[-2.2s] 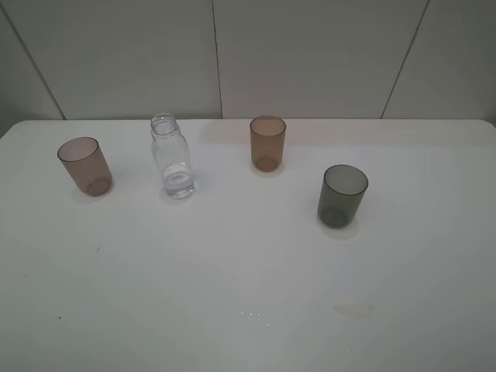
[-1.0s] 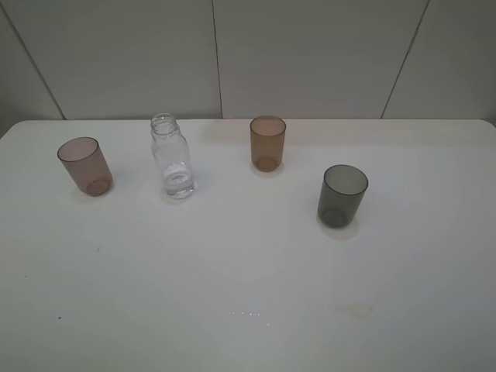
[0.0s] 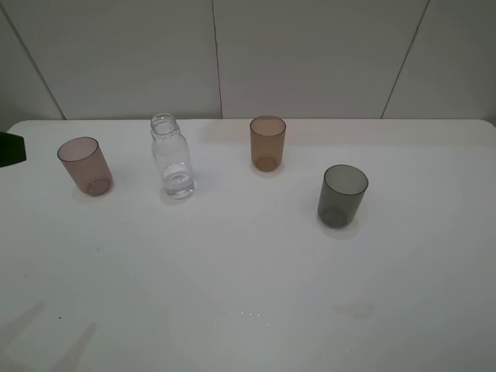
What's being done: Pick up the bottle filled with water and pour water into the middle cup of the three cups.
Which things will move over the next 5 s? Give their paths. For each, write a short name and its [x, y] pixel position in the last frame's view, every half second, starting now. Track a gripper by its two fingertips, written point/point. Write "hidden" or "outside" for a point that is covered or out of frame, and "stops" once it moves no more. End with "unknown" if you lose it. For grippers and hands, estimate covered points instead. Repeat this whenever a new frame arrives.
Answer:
black robot gripper: [25, 149]/[0, 139] [68, 140]/[15, 132] [85, 141]/[29, 130] [90, 149]/[34, 134] [111, 165]/[55, 145] [128, 170]/[71, 160] [153, 177]/[100, 170] [174, 177]/[126, 170] [191, 164]/[145, 159] [201, 164]/[155, 158] [209, 164]/[162, 157]

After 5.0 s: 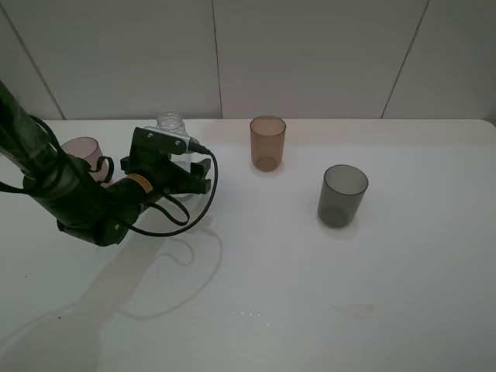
clear plastic bottle: [177, 156] [179, 156] [178, 150] [184, 126] [192, 104] [199, 109] [203, 115] [205, 114] [207, 109] [208, 105] [210, 99]
black robot gripper: [209, 164]/[163, 157] [206, 162]/[169, 158] [202, 157]/[168, 152] [206, 137]/[173, 126] [208, 120]/[183, 97] [210, 122]/[193, 96] [211, 129]/[200, 101] [211, 128]/[204, 99] [212, 124]/[207, 95] [212, 119]/[209, 90] [212, 113]/[214, 83]

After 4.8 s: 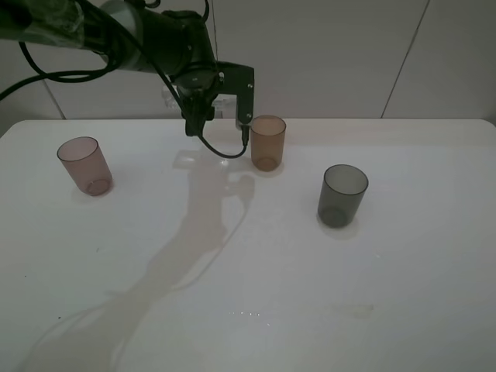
clear plastic bottle: [208, 102] [212, 96] [214, 94] [215, 92] [216, 90] [216, 88] [216, 86] [217, 83] [221, 79] [225, 77] [227, 75]
black robot gripper: [211, 116]/[211, 86] [212, 110]/[217, 79] [213, 109]/[219, 77] [214, 107]/[221, 76] [213, 105]/[221, 74] [211, 103]/[222, 72] [210, 102]/[222, 71] [209, 98]/[224, 67] [211, 94]/[229, 64] [214, 91]/[235, 61] [216, 89]/[239, 60]

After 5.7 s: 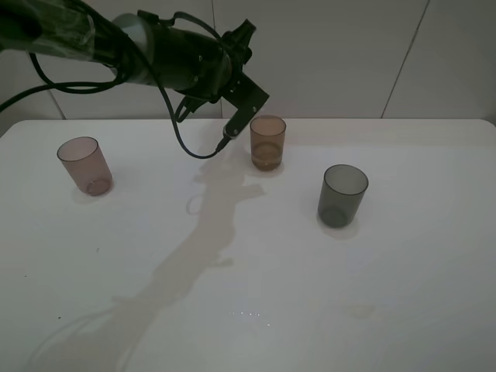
clear plastic bottle: [230, 74] [231, 77] [230, 90] [216, 97] [183, 112] [175, 134] [177, 151] [175, 155] [173, 158] stops
black robot gripper: [218, 85]/[245, 57] [220, 89]/[244, 61] [231, 105]/[232, 75] [234, 111]/[206, 90] [205, 128]/[172, 115] [199, 145]/[164, 137] [201, 160]/[167, 153] [203, 157]/[162, 150] [191, 122]/[142, 113] [167, 64]/[114, 52] outside

